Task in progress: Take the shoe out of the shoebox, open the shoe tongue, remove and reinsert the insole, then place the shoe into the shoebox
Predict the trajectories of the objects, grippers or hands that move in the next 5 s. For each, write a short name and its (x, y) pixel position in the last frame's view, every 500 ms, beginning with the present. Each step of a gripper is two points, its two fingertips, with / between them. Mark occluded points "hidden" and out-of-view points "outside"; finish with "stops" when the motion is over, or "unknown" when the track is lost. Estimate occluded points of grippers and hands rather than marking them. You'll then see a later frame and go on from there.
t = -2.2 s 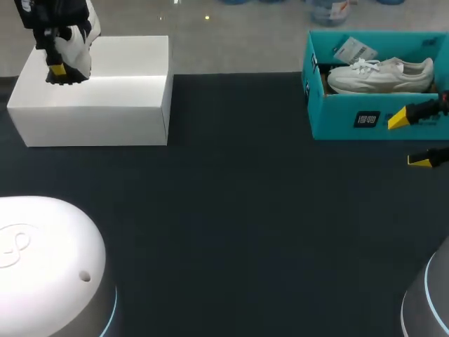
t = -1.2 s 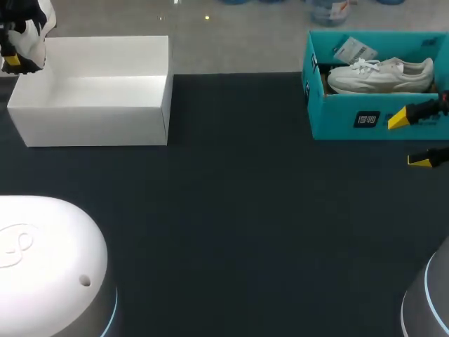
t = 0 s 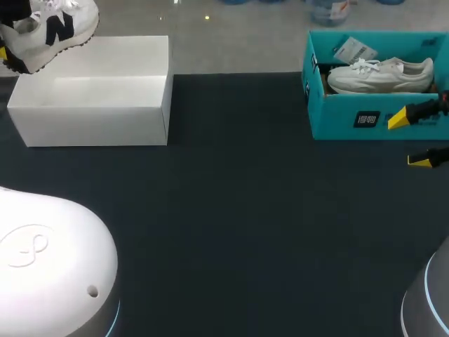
white sneaker with black logo: (49, 31) (65, 44) (73, 50) (74, 55) (77, 59) (83, 72) (89, 87) (95, 104) (95, 110) stops
robot's left gripper: (8, 55)/(3, 57) (8, 54)/(1, 55) (13, 48)/(6, 48) (13, 54)/(6, 54) (19, 55)/(12, 55) (27, 75)/(21, 75) (36, 89)/(30, 89) (45, 108)/(39, 108) (51, 112)/(39, 111) (63, 93)/(30, 94) (66, 60)/(31, 64)

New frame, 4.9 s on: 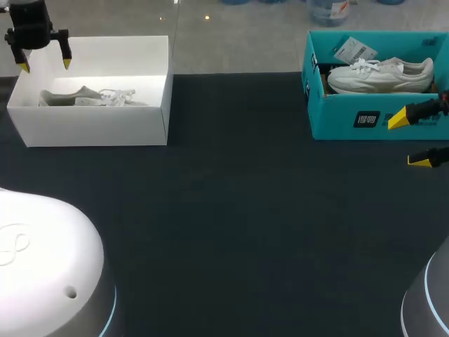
robot's left gripper: (65, 68)/(30, 71) (66, 49)/(31, 53) stops
robot's right gripper: (389, 128)/(407, 159) (405, 129)/(428, 156) outside outside outside (441, 36)/outside (433, 44)/outside (428, 38)/outside (419, 43)/outside (419, 59)/outside (415, 69)/(447, 71)

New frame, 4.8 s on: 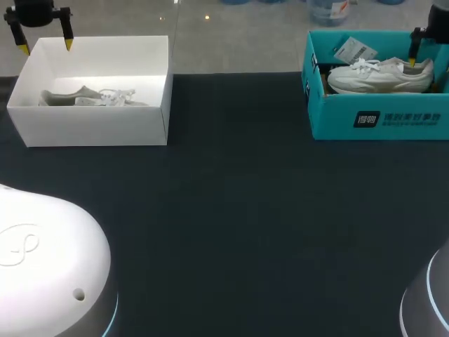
plain white sneaker: (381, 79) (381, 79) (381, 79) (380, 77) (379, 75) (382, 55) (386, 35) (389, 15) (385, 16) (382, 18) (360, 37)
robot's right gripper: (414, 66)/(446, 69) (415, 72)/(445, 74) (411, 84)/(441, 87) (422, 88)/(433, 88) (425, 86)/(431, 87) (430, 72)/(436, 73) (440, 44)/(446, 44) (445, 19)/outside (438, 16)/(445, 15) (438, 17)/(446, 16) (418, 36)/(426, 35)

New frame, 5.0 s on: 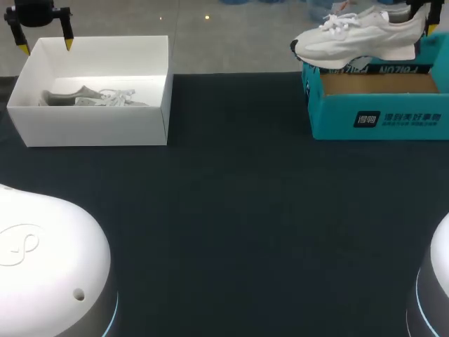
plain white sneaker: (360, 37) (319, 65) (303, 86) (297, 96) (297, 99) (282, 119) (258, 151) (240, 179) (240, 192) (239, 210) (238, 227)
robot's right gripper: (418, 36)/(426, 35) (381, 63)/(389, 62) (357, 92)/(365, 92) (359, 93)/(366, 93) (359, 94)/(367, 94) (352, 103)/(360, 102) (325, 128)/(333, 128) (310, 172)/(319, 172) (314, 181)/(322, 181) (311, 184)/(320, 184) (301, 220)/(308, 220)

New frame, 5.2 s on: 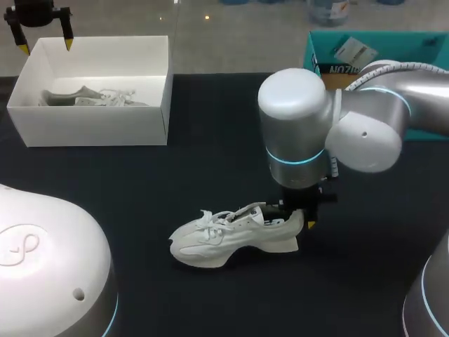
robot's right gripper: (299, 226)/(307, 225) (288, 230)/(304, 230) (269, 209)/(307, 201) (282, 202)/(315, 190) (301, 195)/(323, 172) (314, 201)/(322, 165) (332, 210)/(331, 173) (347, 215)/(349, 180) (351, 218)/(353, 183) (353, 216)/(357, 183) (353, 225)/(352, 191)

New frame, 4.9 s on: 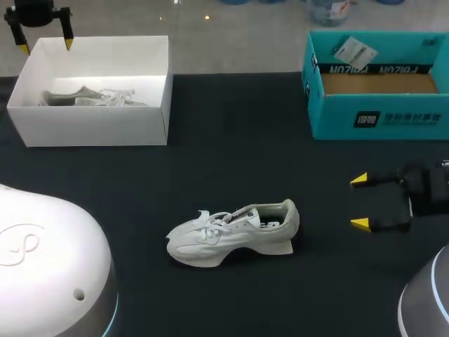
robot's right gripper: (352, 221)/(353, 187) (350, 226)/(348, 195) (344, 235)/(343, 203) (342, 238)/(342, 207) (333, 236)/(330, 204) (309, 233)/(302, 202) (294, 240)/(283, 210) (285, 244)/(276, 214) (278, 247)/(271, 216) (278, 242)/(274, 216) (284, 244)/(284, 217)

